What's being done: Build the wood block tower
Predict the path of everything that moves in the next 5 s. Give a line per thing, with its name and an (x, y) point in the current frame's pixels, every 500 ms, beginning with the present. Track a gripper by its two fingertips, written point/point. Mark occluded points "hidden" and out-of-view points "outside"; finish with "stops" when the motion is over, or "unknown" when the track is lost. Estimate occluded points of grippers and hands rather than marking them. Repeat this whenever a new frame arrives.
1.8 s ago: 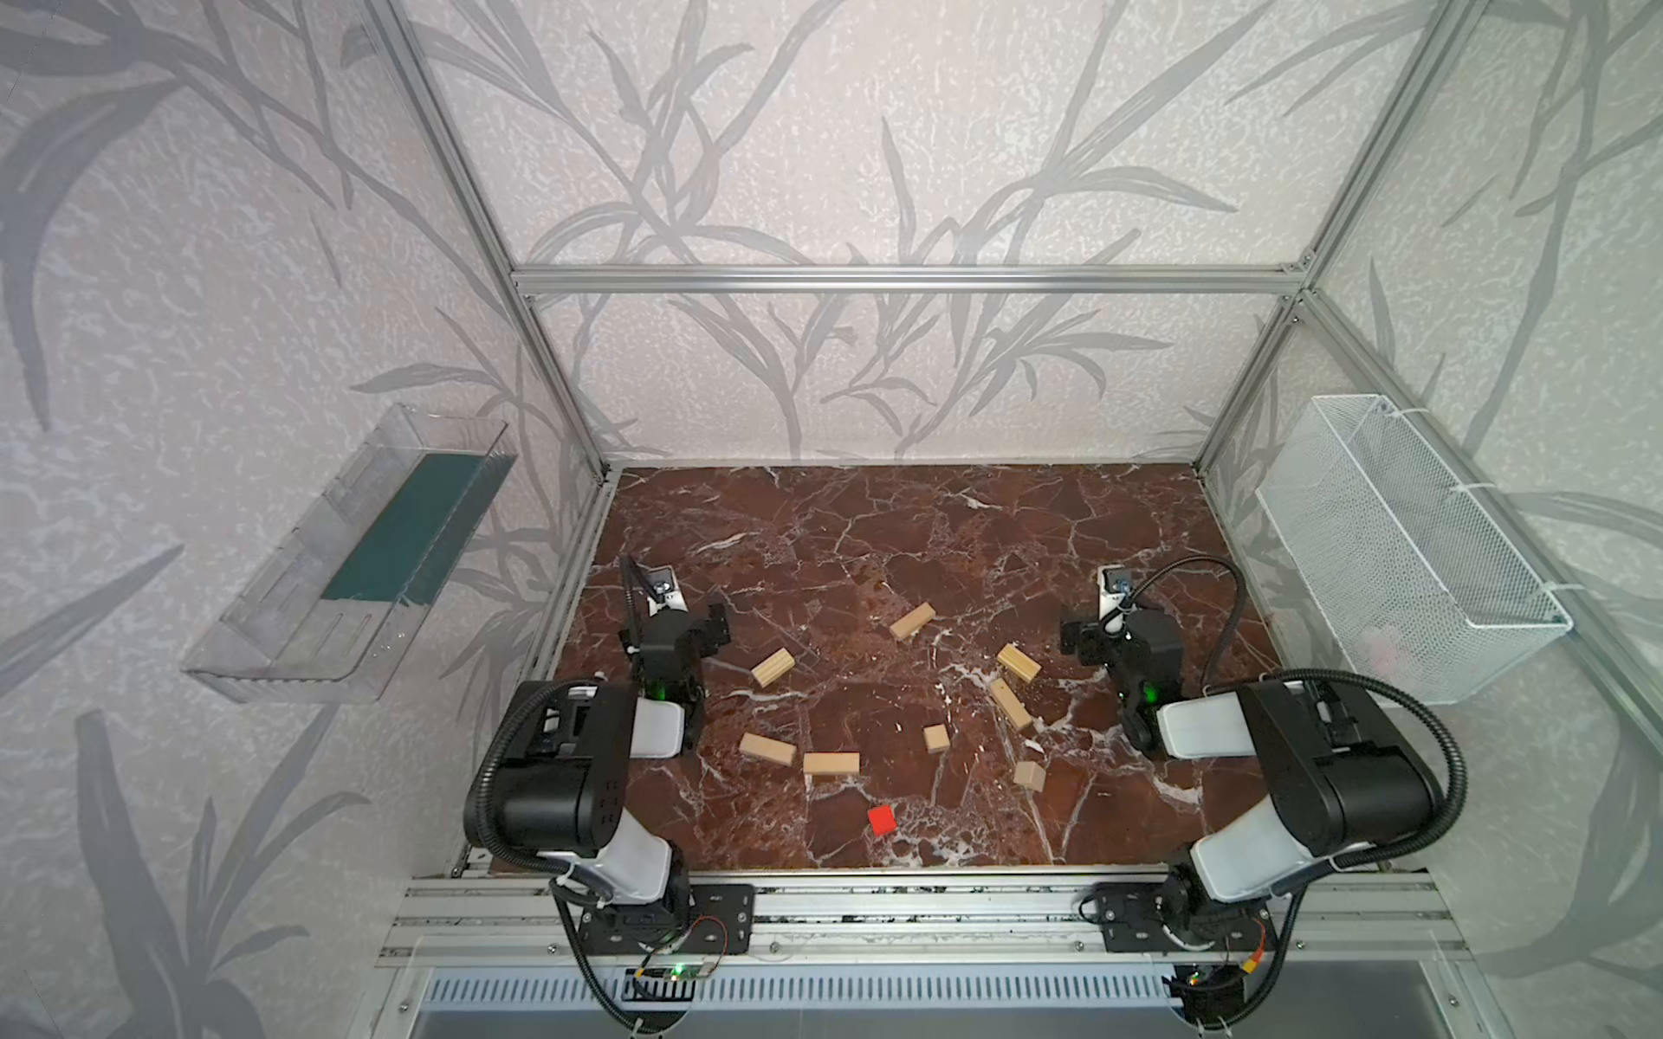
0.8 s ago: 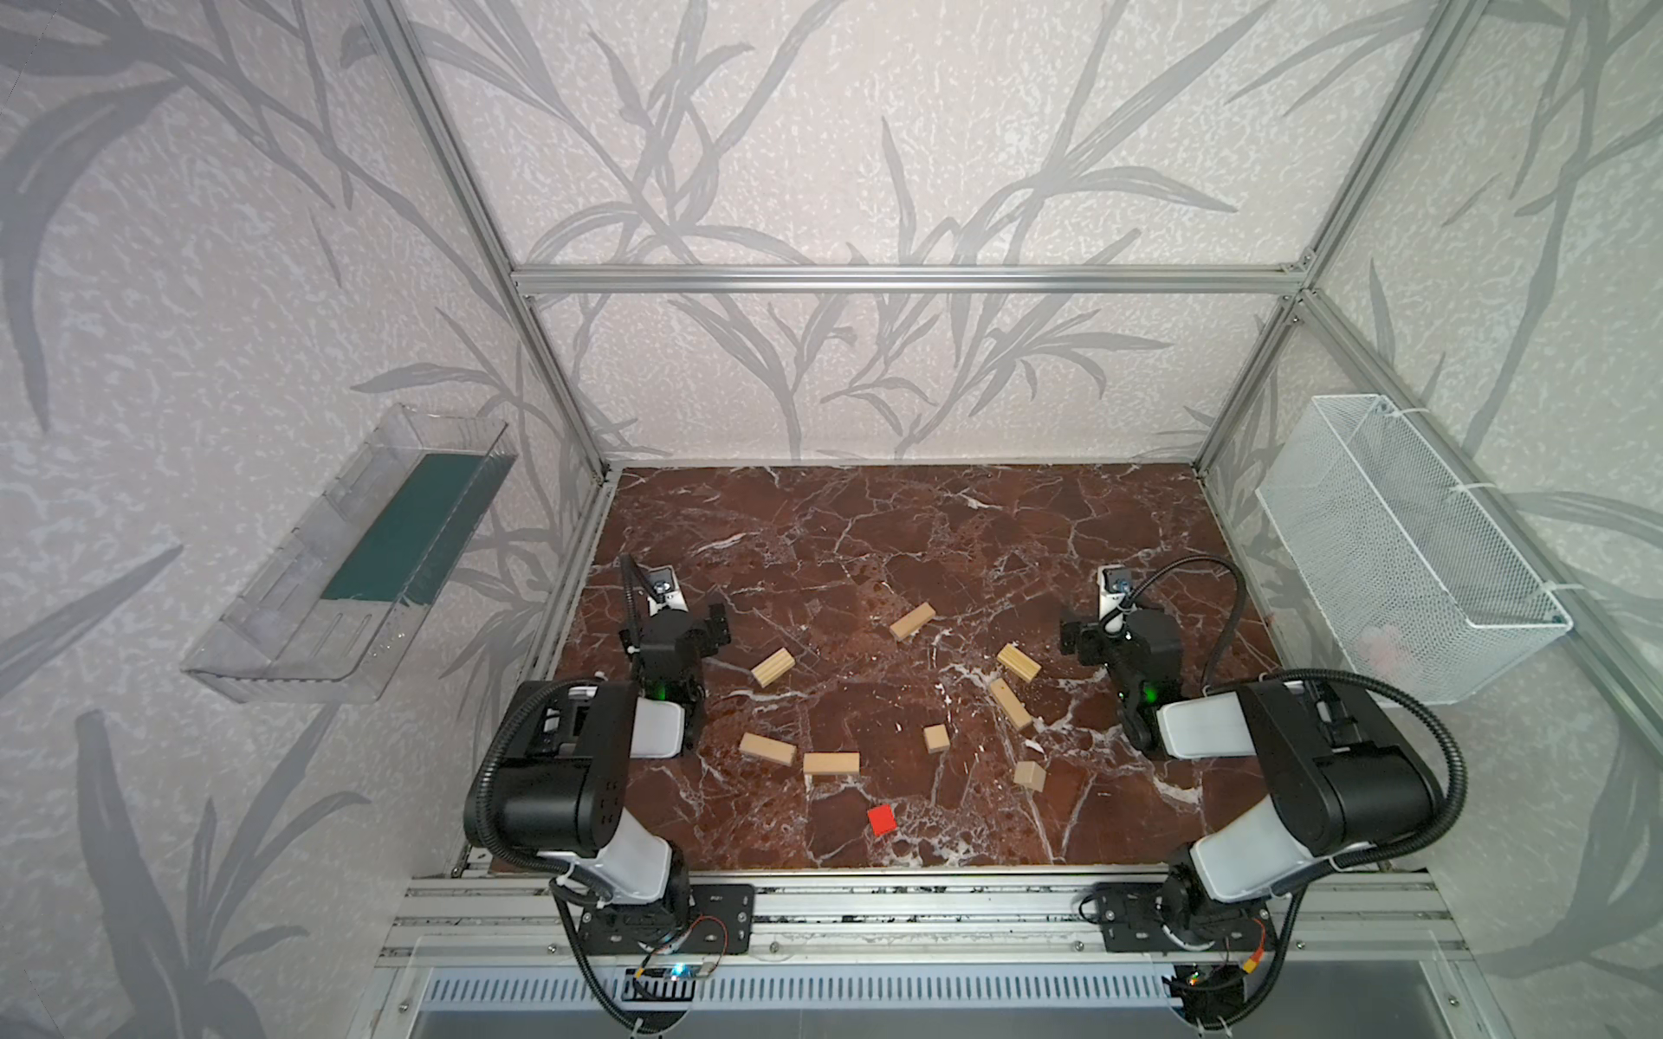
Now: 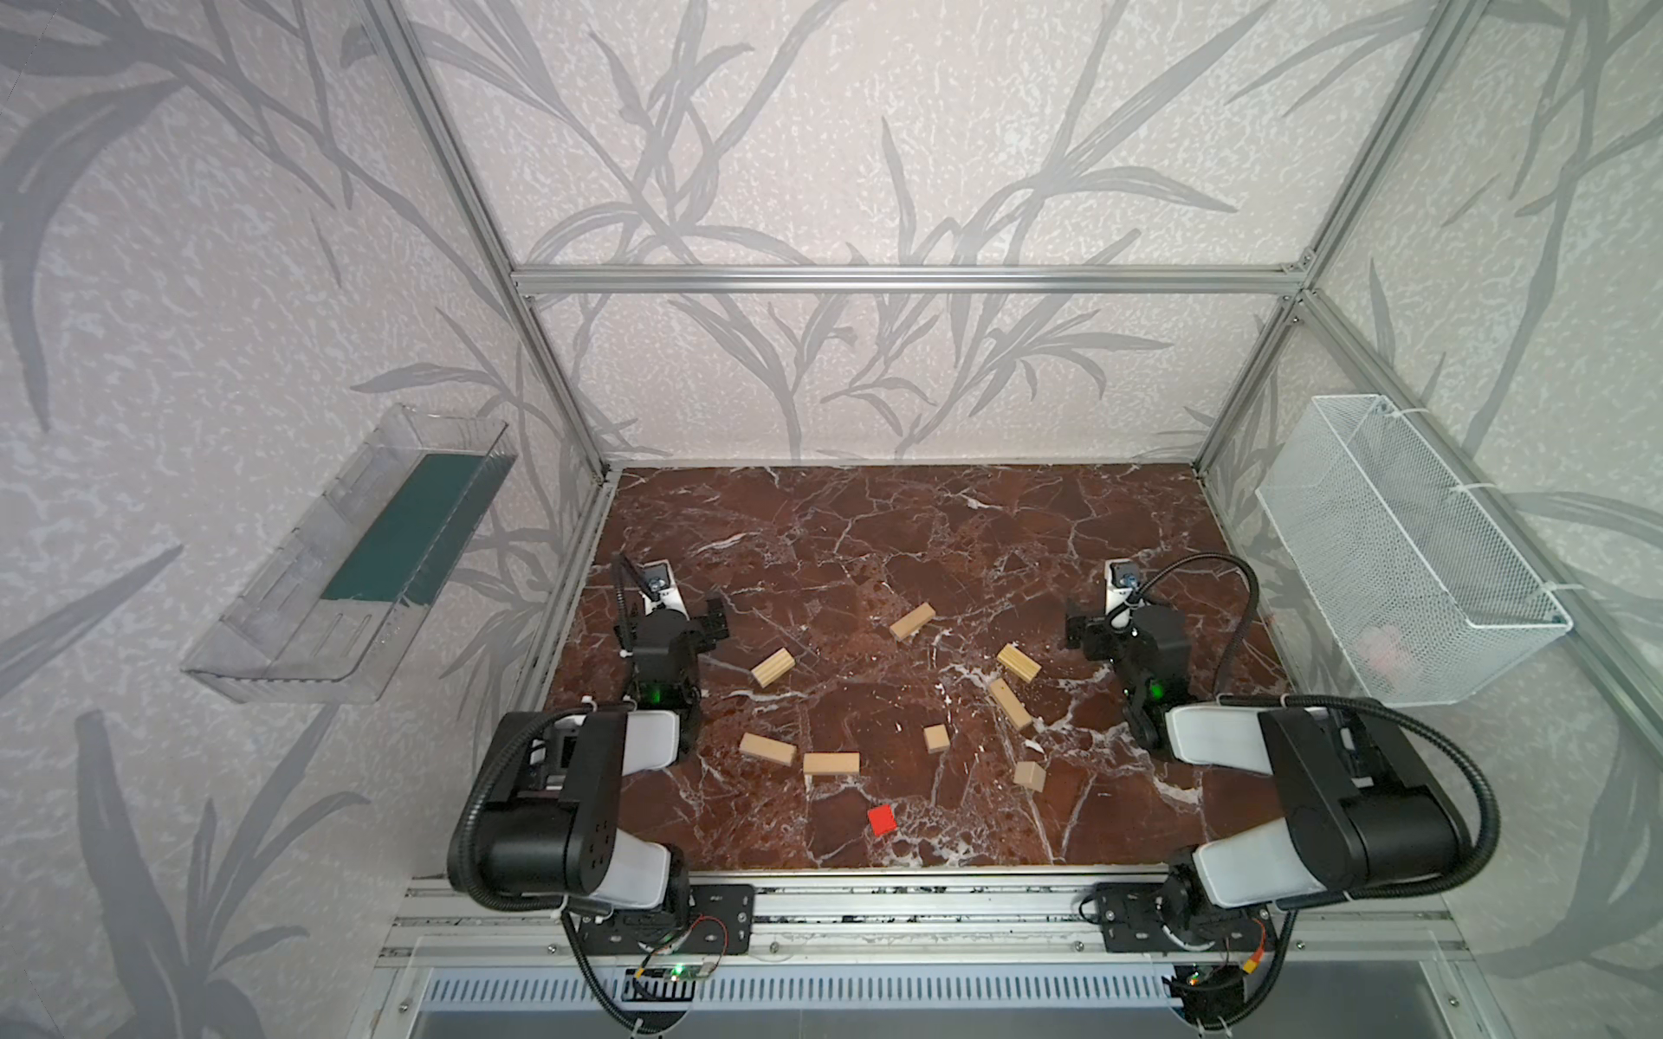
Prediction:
long wooden block: (912, 621) (912, 621) (912, 621) (912, 621) (912, 621) (912, 621) hidden (912, 621) (912, 621) (901, 632) (888, 651)
robot's left gripper: (642, 601)/(705, 589) (633, 581)/(697, 560) (642, 589)/(695, 555) (747, 601)/(802, 584) (831, 608)/(887, 614) (867, 613)/(911, 628) (895, 613)/(931, 632) (905, 613)/(930, 628) (912, 613)/(931, 623) (902, 625)/(914, 629) (888, 647)/(899, 648)
robot's right gripper: (1073, 597)/(1135, 591) (1089, 567)/(1153, 574) (1071, 600)/(1127, 615) (1010, 637)/(1061, 641) (979, 685)/(1032, 678) (982, 685)/(1036, 682) (989, 677)/(1043, 677) (993, 674)/(1048, 675) (995, 671)/(1049, 674) (992, 673)/(1045, 676) (982, 678)/(1034, 681)

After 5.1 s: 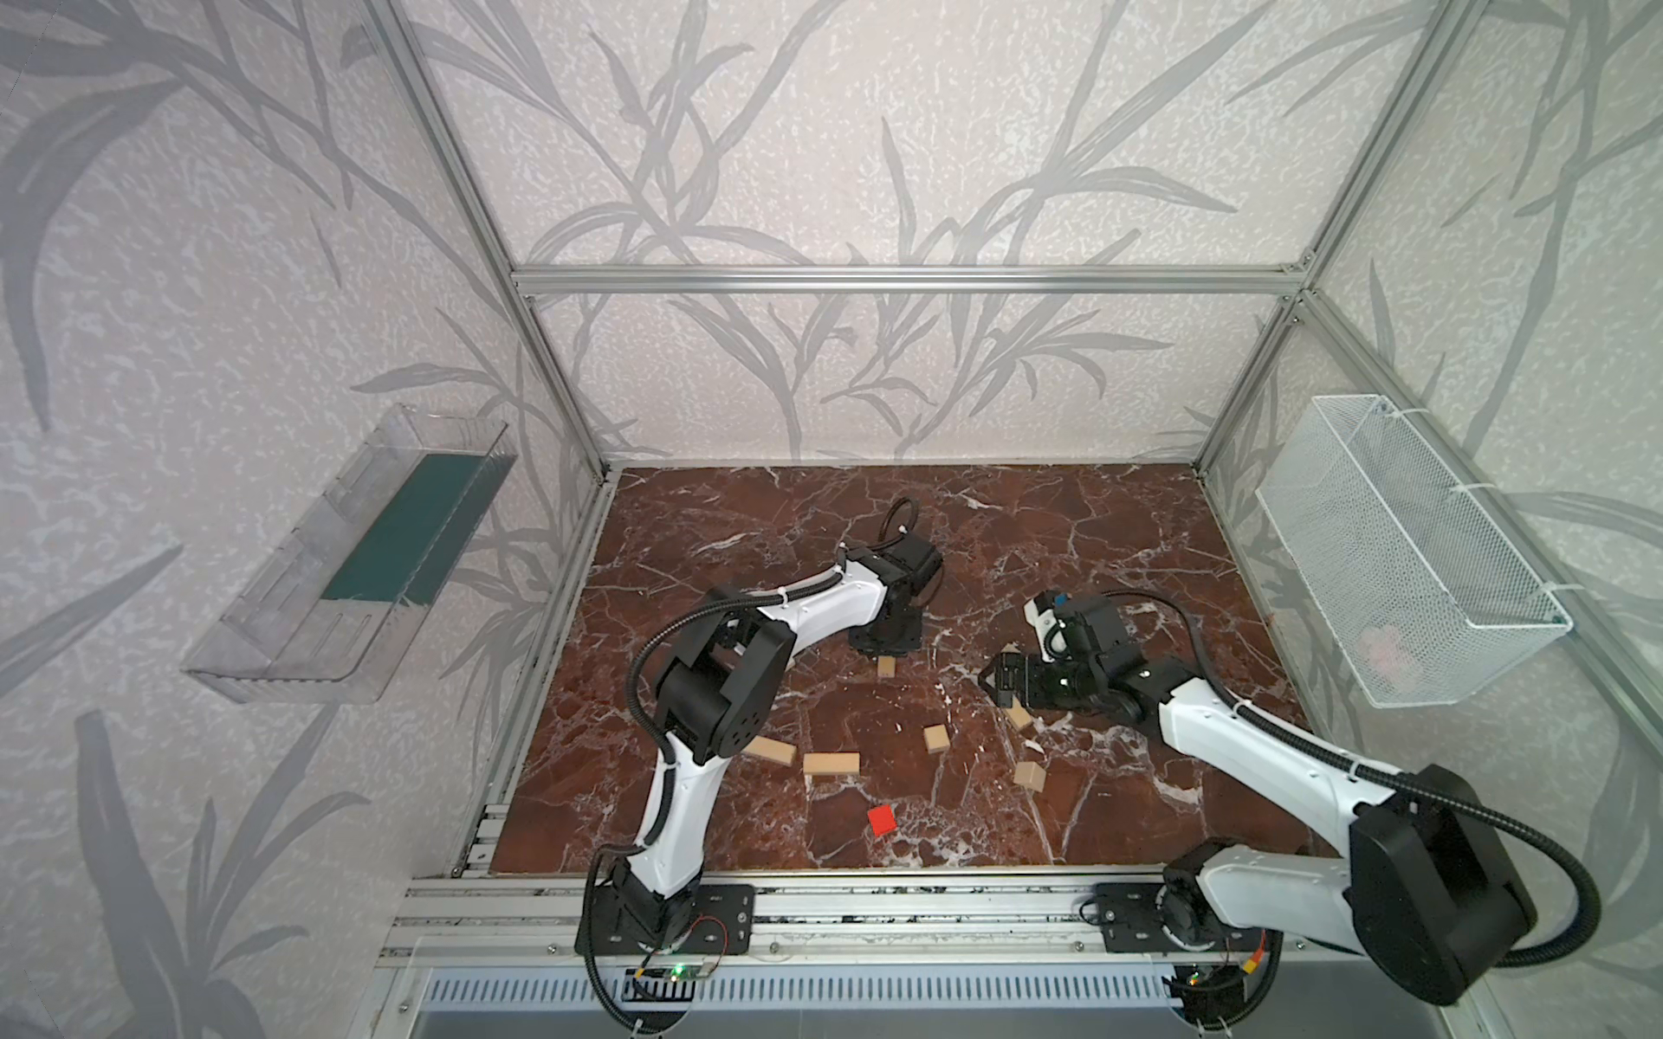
long wooden block: (1008, 701) (1008, 701) (1008, 701) (1008, 701) (1008, 701) (1008, 701) (1008, 701) (1008, 701) (1008, 701) (999, 694) (969, 678)
robot's left gripper: (888, 650)/(898, 650) (888, 658)/(907, 658) (885, 661)/(900, 661) (875, 661)/(902, 662) (866, 644)/(898, 645) (873, 653)/(910, 654) (872, 656)/(912, 653) (863, 655)/(903, 651) (857, 654)/(897, 650) (848, 650)/(889, 645) (835, 643)/(877, 635)
robot's right gripper: (979, 680)/(1031, 683) (972, 685)/(1024, 689) (972, 683)/(1024, 689) (978, 684)/(1032, 687) (979, 685)/(1035, 679) (1001, 721)/(1048, 711) (997, 719)/(1033, 708) (997, 712)/(1023, 704) (1001, 712)/(1017, 707) (994, 705)/(1007, 702) (955, 681)/(968, 680)

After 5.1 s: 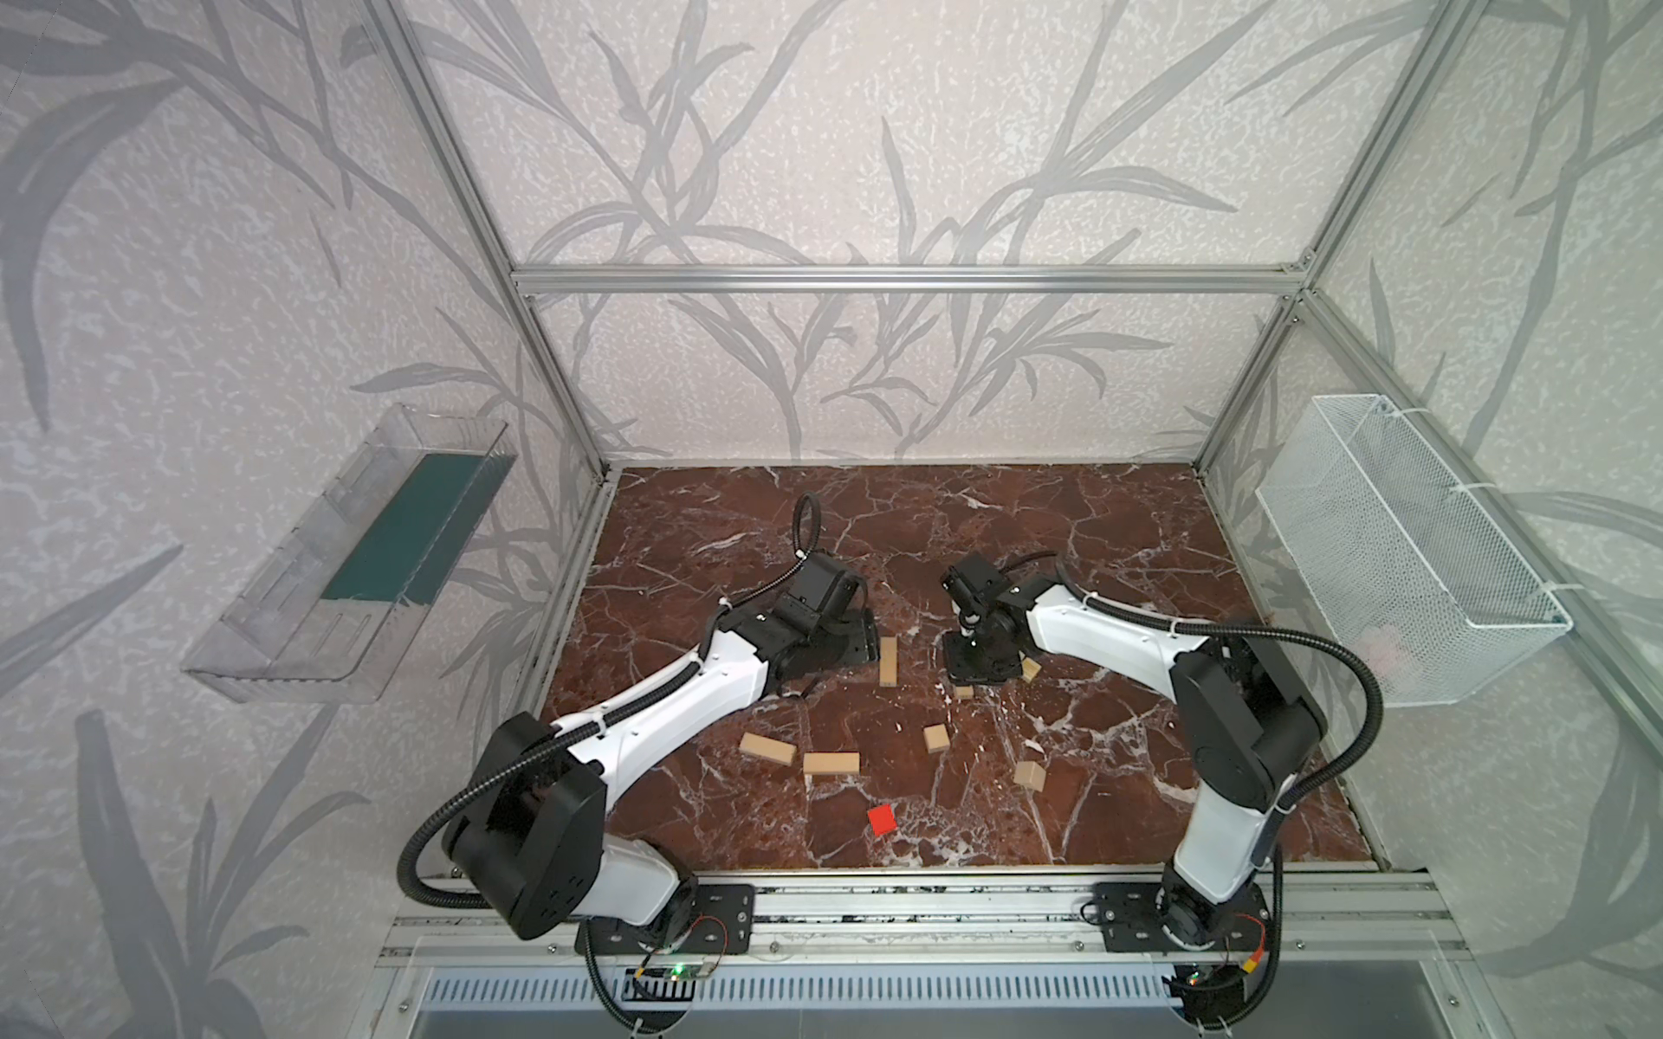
long wooden block: (964, 675) (933, 670) (924, 663) (921, 664) (920, 665) stops
robot's right gripper: (950, 679)/(964, 679) (922, 673)/(936, 673) (913, 661)/(927, 661) (912, 669)/(925, 669) (902, 661)/(926, 662) (920, 675)/(942, 678) (916, 665)/(933, 669) (922, 671)/(933, 674) (920, 670)/(927, 672) stops

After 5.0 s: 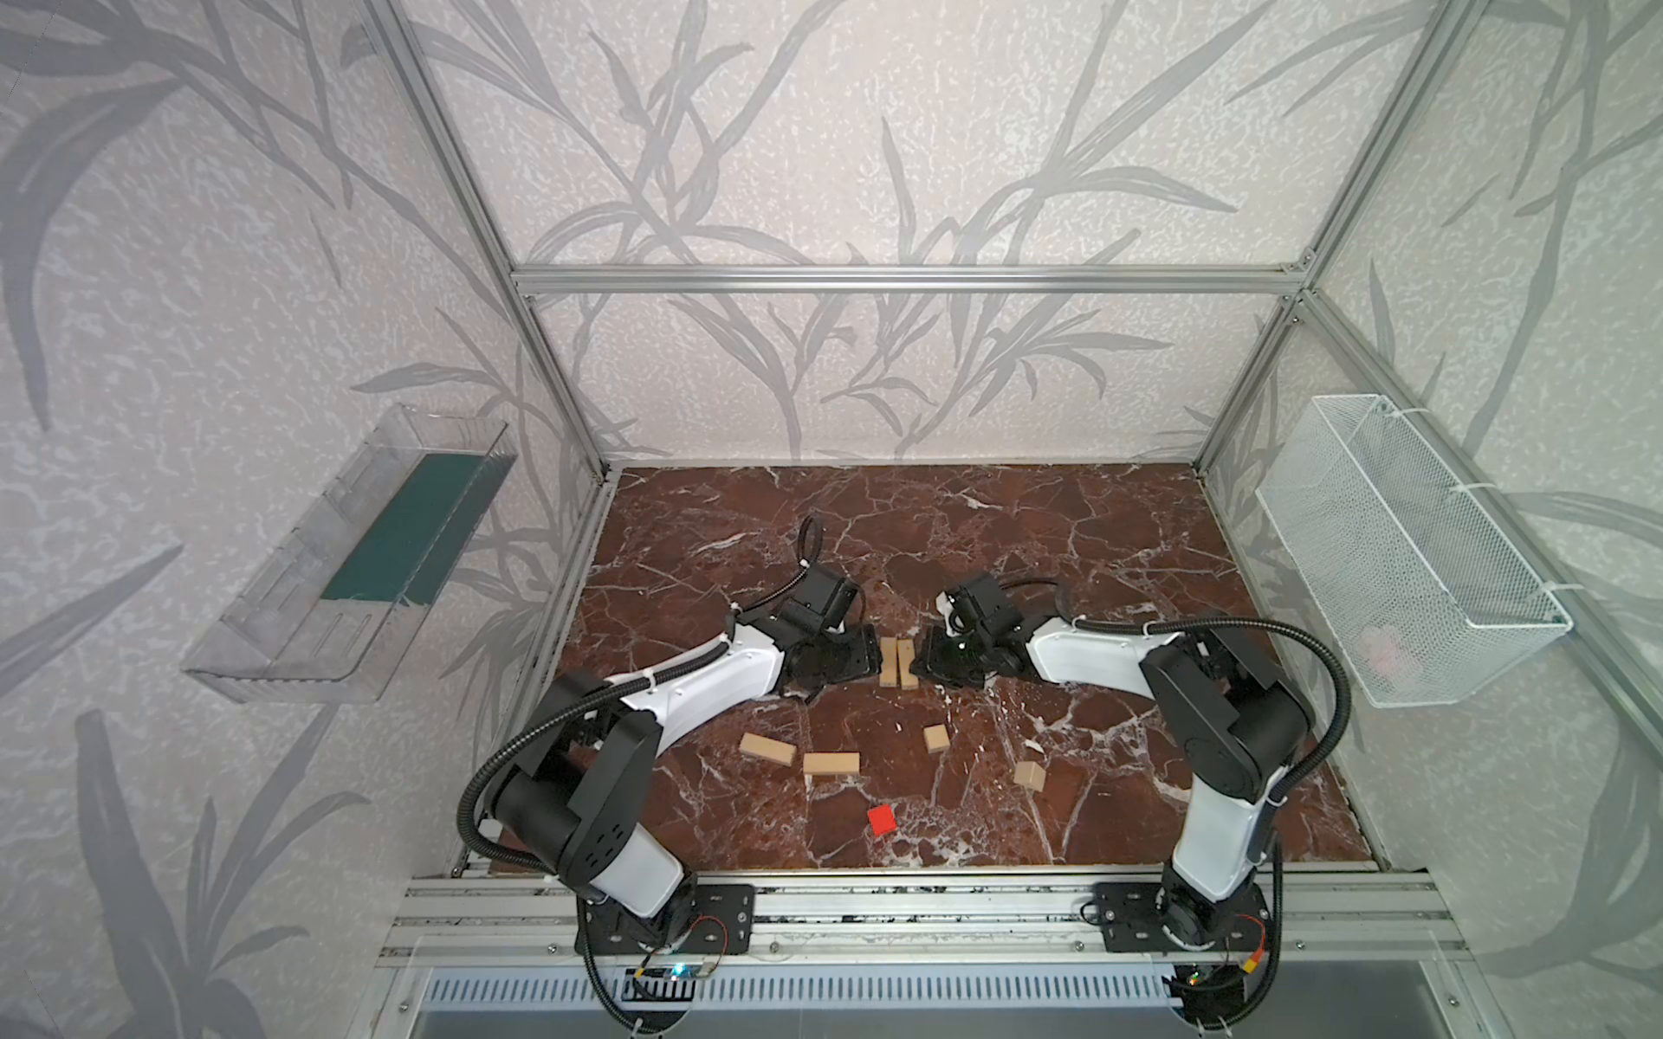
robot's left gripper: (842, 668)/(882, 658) (842, 669)/(881, 659) (843, 666)/(882, 656) (843, 666)/(883, 656) (843, 667)/(882, 657) (832, 674)/(874, 660) (774, 719)/(823, 694) (749, 769)/(793, 731) (753, 767)/(792, 727) (761, 765)/(790, 734) (764, 761)/(786, 739)
robot's right gripper: (910, 669)/(915, 671) (907, 665)/(912, 667) (905, 664)/(910, 666) (903, 665)/(908, 668) (903, 665)/(912, 668) (905, 653)/(925, 655) (905, 682)/(934, 677) (906, 736)/(935, 727) (906, 733)/(937, 723) (902, 723)/(938, 712) (895, 721)/(931, 709)

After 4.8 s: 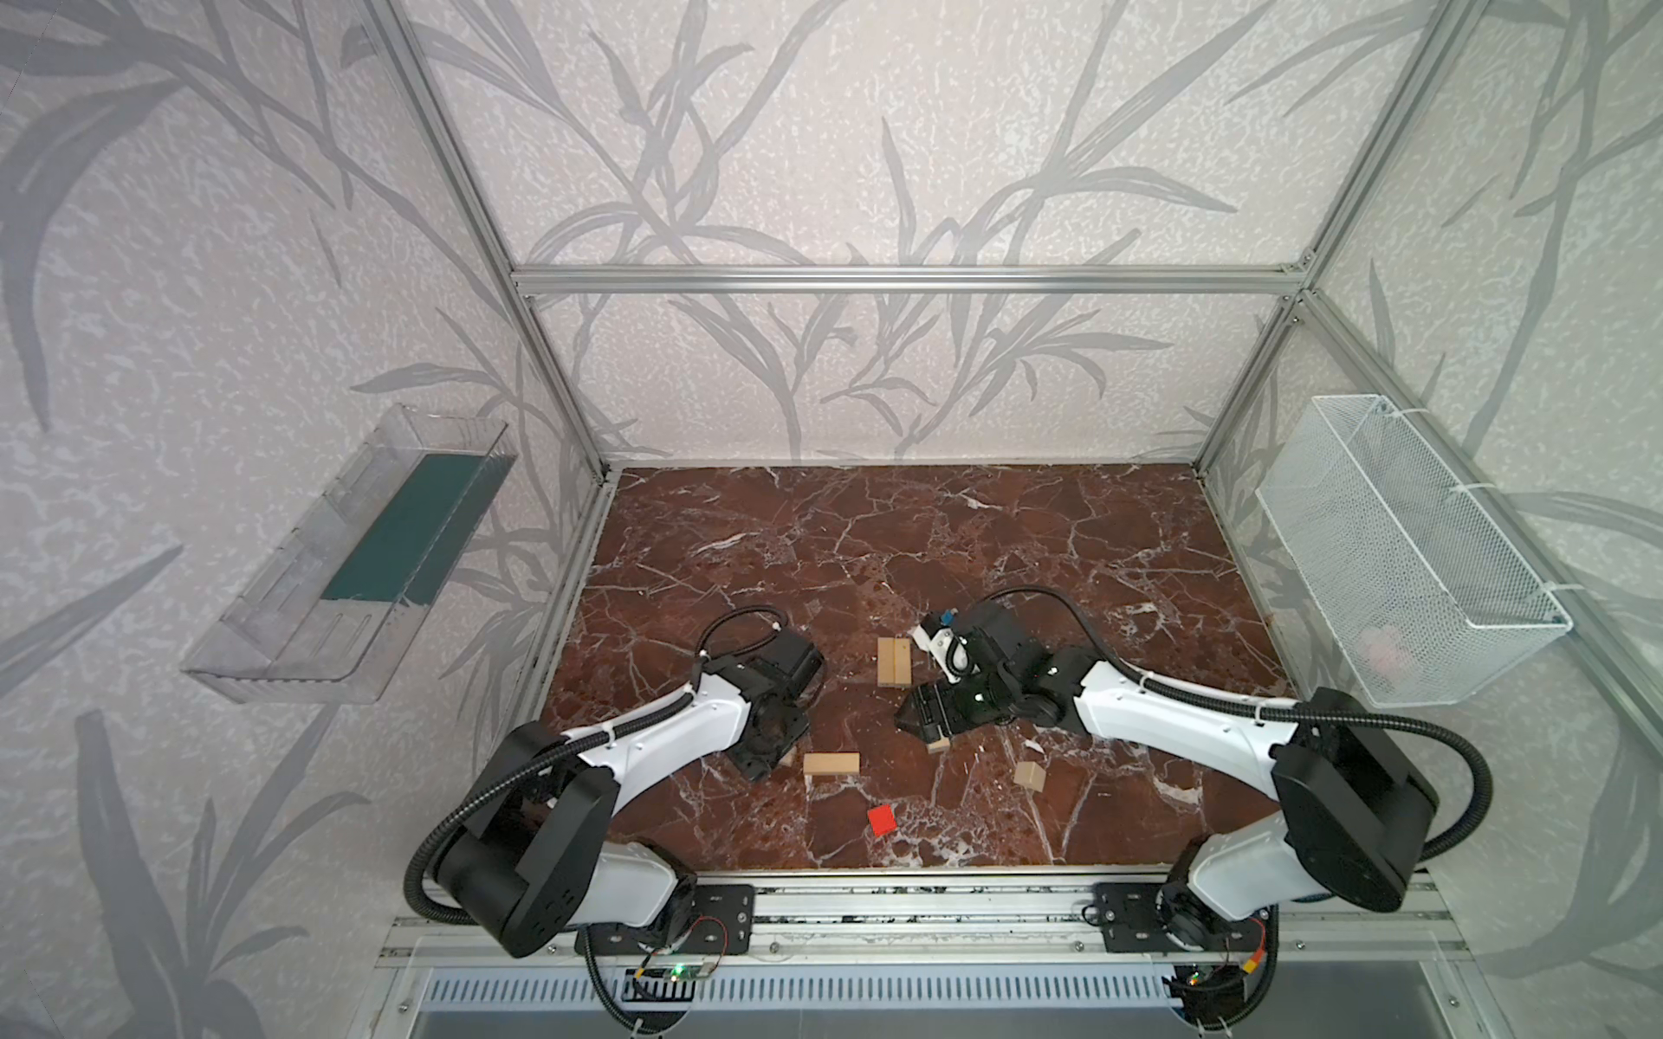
long wooden block: (766, 748) (773, 746) (781, 742) (790, 738) (790, 738) (790, 738) (790, 738) (792, 735) (803, 717) (846, 673) (868, 661)
robot's left gripper: (763, 762)/(787, 738) (768, 757)/(785, 741) (783, 734)/(791, 728) (791, 710)/(798, 706) (786, 715)/(811, 705) (785, 740)/(815, 730) (787, 740)/(809, 733) (790, 738)/(805, 734) (802, 721)/(813, 719) (853, 670)/(863, 670) (879, 659)/(889, 659)
robot's right gripper: (896, 721)/(932, 709) (892, 720)/(928, 708) (890, 707)/(925, 699) (907, 684)/(940, 681) (918, 673)/(951, 674) (918, 677)/(952, 678) (917, 680)/(951, 681) (916, 682)/(950, 683) (923, 677)/(957, 679) (944, 658)/(978, 662) (947, 655)/(981, 659)

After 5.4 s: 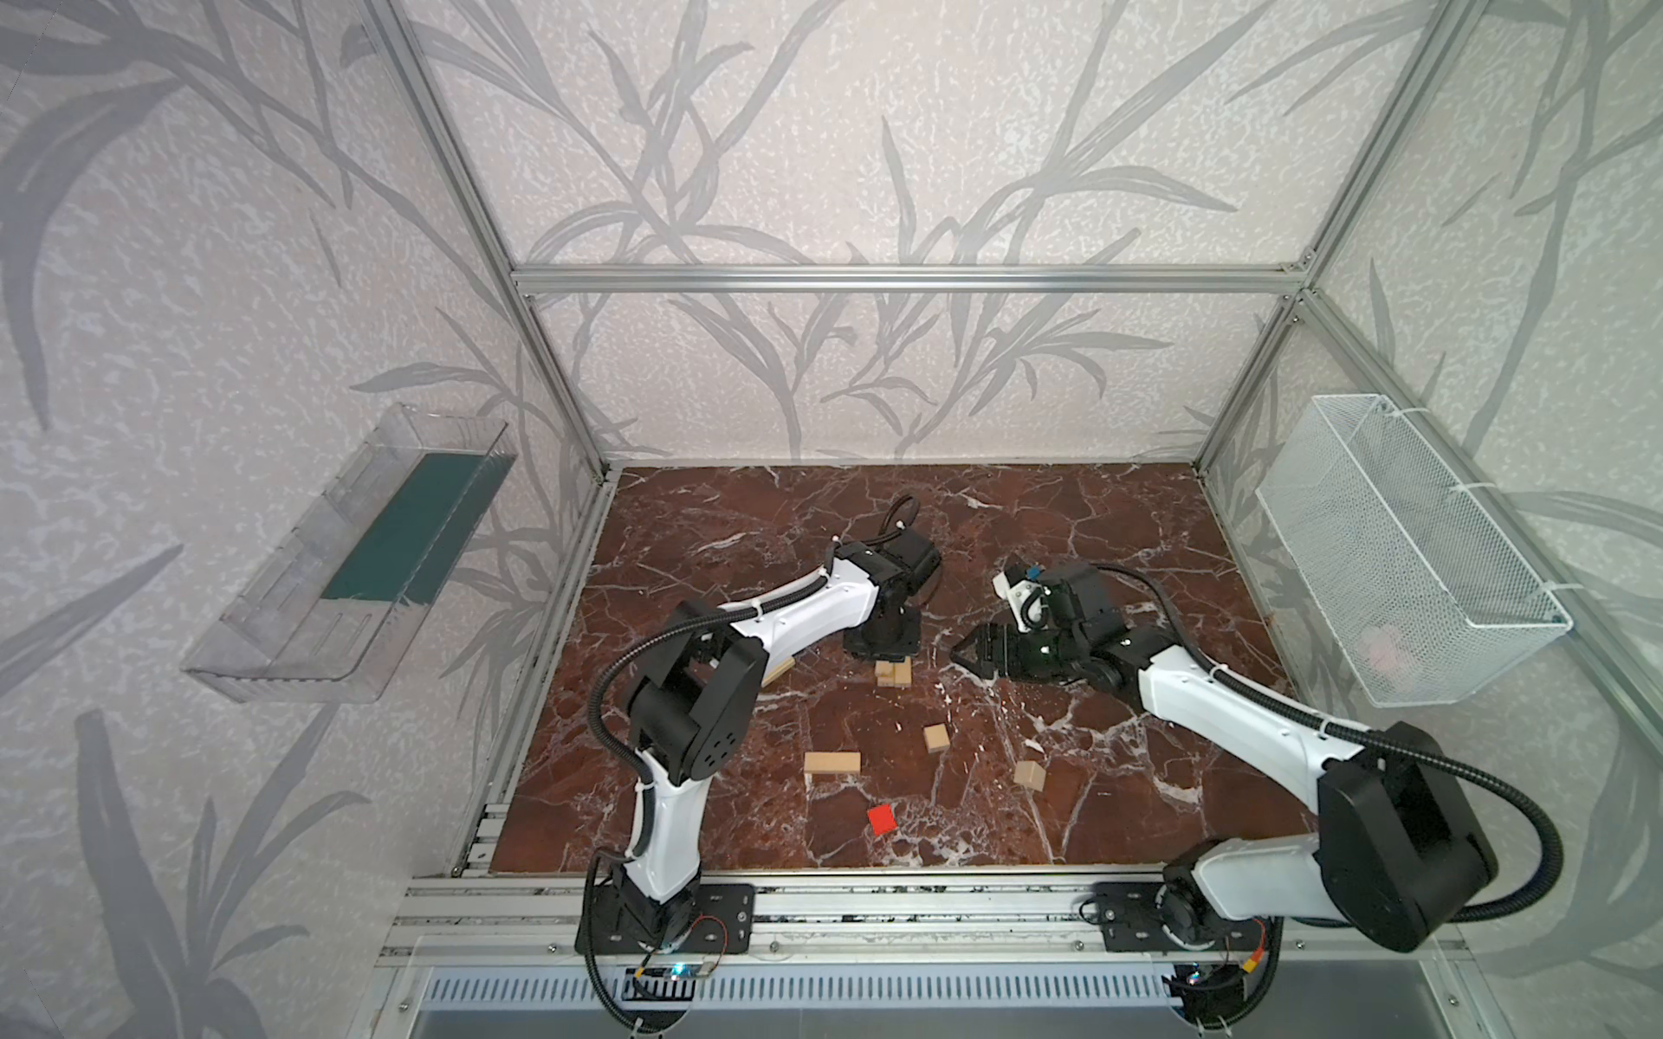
robot's left gripper: (886, 656)/(896, 657) (888, 659)/(898, 660) (888, 660)/(898, 661) (887, 664)/(898, 664) (885, 661)/(901, 661) (885, 654)/(901, 655) (883, 653)/(899, 654) (885, 650)/(901, 651) (881, 650)/(901, 651) (846, 636)/(875, 636) (761, 673)/(791, 664)
robot's right gripper: (952, 654)/(986, 659) (956, 653)/(990, 658) (957, 653)/(991, 658) (958, 652)/(992, 658) (959, 654)/(993, 659) (959, 654)/(993, 659) (959, 654)/(993, 659) (960, 653)/(993, 659) (960, 655)/(994, 661) (940, 673)/(978, 666) (865, 761)/(899, 728)

